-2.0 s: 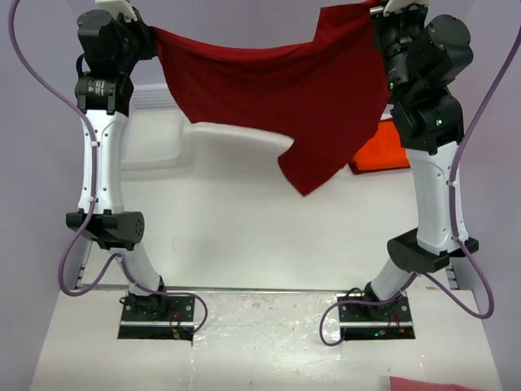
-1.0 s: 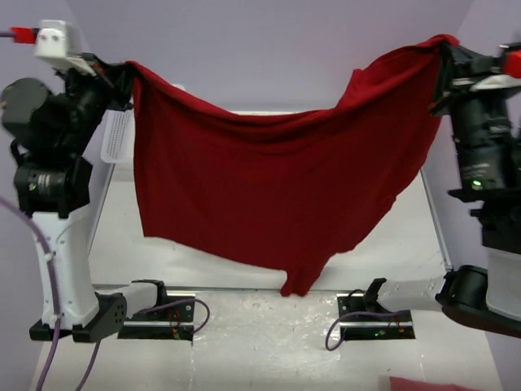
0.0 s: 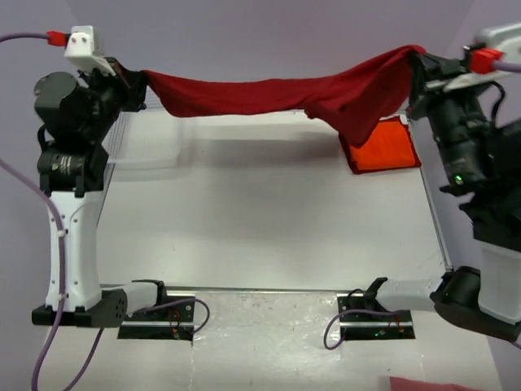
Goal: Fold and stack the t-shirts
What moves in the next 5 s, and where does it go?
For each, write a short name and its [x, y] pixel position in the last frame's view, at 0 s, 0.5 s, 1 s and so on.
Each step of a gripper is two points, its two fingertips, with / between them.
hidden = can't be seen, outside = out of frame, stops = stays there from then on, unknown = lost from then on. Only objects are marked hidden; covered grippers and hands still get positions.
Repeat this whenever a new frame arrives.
dark red t-shirt: [305, 95] [295, 170] [287, 185] [273, 113] [287, 108] [298, 180] [264, 248] [266, 231] [267, 223] [269, 218] [269, 223]
robot's left gripper: [147, 72]/[147, 72] [101, 93]/[101, 93] [157, 87]/[157, 87] [156, 47]/[156, 47] [125, 60]/[125, 60] [128, 82]/[128, 82] [196, 173]/[196, 173] [196, 146]/[196, 146] [195, 142]/[195, 142] [195, 145]/[195, 145] [193, 154]/[193, 154]
robot's right gripper: [415, 46]/[415, 46] [452, 48]/[452, 48] [409, 11]/[409, 11] [357, 12]/[357, 12] [460, 44]/[460, 44] [428, 31]/[428, 31] [329, 140]/[329, 140] [342, 128]/[342, 128] [344, 120]/[344, 120] [339, 136]/[339, 136] [336, 151]/[336, 151]

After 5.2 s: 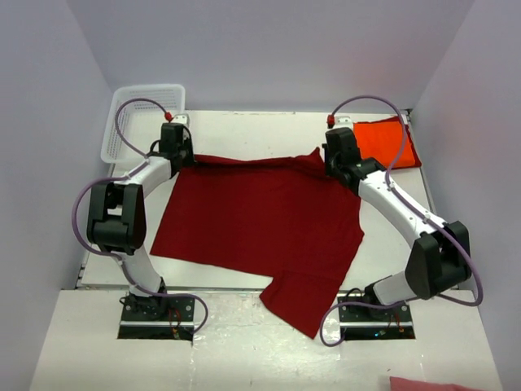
robot's left gripper: [190, 159]/[190, 159] [183, 166]/[183, 166] [181, 179]/[181, 179] [178, 180]/[178, 180] [174, 165]/[174, 165] [172, 186]/[173, 186] [157, 177]/[177, 172] [160, 166]/[181, 161] [183, 157]/[204, 154] [223, 162]/[223, 162] [229, 161]/[229, 161]
robot's right gripper: [334, 164]/[334, 164] [337, 182]/[337, 182] [335, 195]/[335, 195] [334, 212]/[334, 212] [337, 214]/[337, 214] [336, 216]/[336, 216] [332, 221]/[332, 221] [332, 238]/[334, 238] [319, 186]/[347, 192] [336, 181]/[358, 186] [345, 185]/[362, 191]

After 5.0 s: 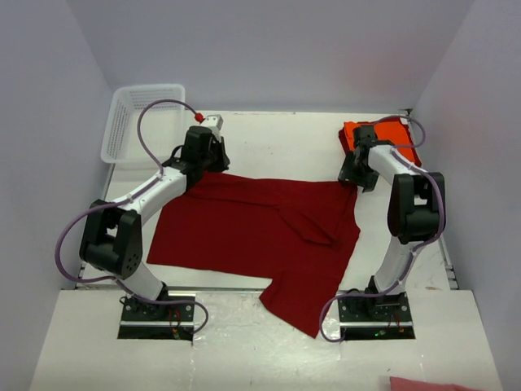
dark red t-shirt: [265, 234] [266, 233] [272, 231] [283, 227] [288, 226] stops
robot's left gripper: [229, 161]/[229, 161] [228, 152]/[228, 152] [228, 165]/[228, 165] [218, 172]/[219, 171] [205, 177]/[209, 176] [198, 181]/[203, 179] [200, 183]/[204, 180] [191, 181]/[197, 177] [194, 184]/[199, 180] [196, 182]/[201, 179] [201, 178]/[202, 177]
robot's right gripper: [345, 185]/[362, 191] [352, 193]/[353, 193] [363, 190]/[363, 190] [373, 184]/[373, 184] [379, 185]/[380, 185] [365, 181]/[385, 188] [357, 167]/[378, 174] [351, 172]/[372, 178] stops

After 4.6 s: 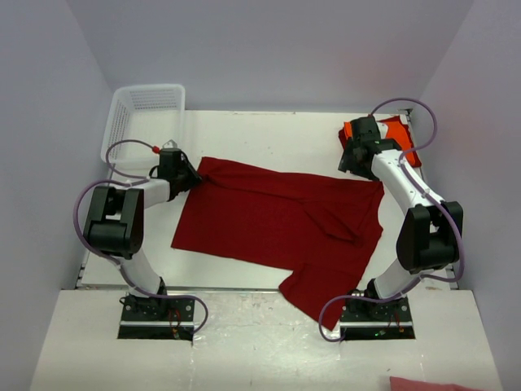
dark red t-shirt: [288, 226] [288, 226] [284, 225] [284, 225] [284, 225] [284, 225] [283, 225] [269, 223] [264, 222] stops
robot's left gripper: [197, 181]/[201, 178] [202, 177]/[202, 177] [191, 163]/[192, 162] [187, 182]/[188, 181] [202, 169]/[202, 169] [224, 171]/[224, 171] [218, 174]/[218, 174] [199, 175]/[199, 175] [231, 173]/[231, 173] [248, 171]/[248, 171] [252, 169]/[252, 169]
robot's right gripper: [348, 171]/[369, 177] [347, 171]/[368, 177] [345, 171]/[367, 176] [345, 171]/[366, 176] [344, 174]/[358, 177] [325, 203]/[337, 204] [320, 220]/[331, 220] [323, 217]/[337, 218] [331, 217]/[342, 218] [331, 224]/[339, 225] [335, 221]/[335, 221]

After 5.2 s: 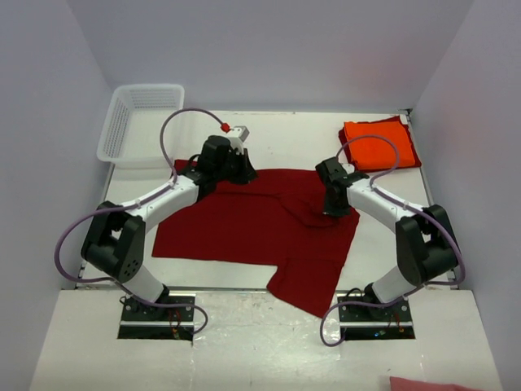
robot's left gripper: [258, 175]/[258, 175] [273, 200]/[273, 200] [277, 209]/[277, 209] [287, 212]/[289, 213] [308, 204]/[311, 205] [309, 200]/[314, 203] [299, 199]/[305, 202] [303, 200]/[303, 200] [301, 197]/[301, 197] [294, 195]/[294, 195] [280, 217]/[280, 217]
robot's right gripper: [334, 215]/[334, 215] [331, 187]/[331, 187] [328, 169]/[328, 169] [324, 160]/[324, 160] [326, 154]/[341, 157] [336, 161]/[353, 165] [339, 168]/[356, 172] [337, 172]/[355, 176] [337, 173]/[355, 177] [336, 177]/[354, 182] [326, 207]/[343, 211]

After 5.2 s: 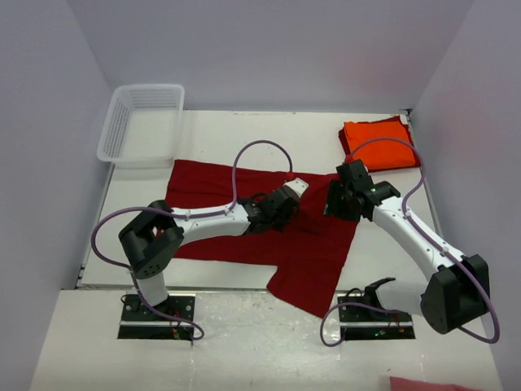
robot's left gripper: [280, 217]/[281, 219] [267, 205]/[279, 212] [277, 196]/[290, 203] [274, 200]/[287, 208] [268, 199]/[281, 206] [268, 203]/[281, 211] [267, 202]/[280, 210] [272, 206]/[284, 215] stops
robot's right gripper: [325, 213]/[340, 216] [323, 226]/[332, 228] [314, 230]/[325, 232] [312, 225]/[319, 226] [315, 224]/[315, 224] [309, 192]/[309, 192] [306, 176]/[309, 176] [310, 179]/[318, 180] stops

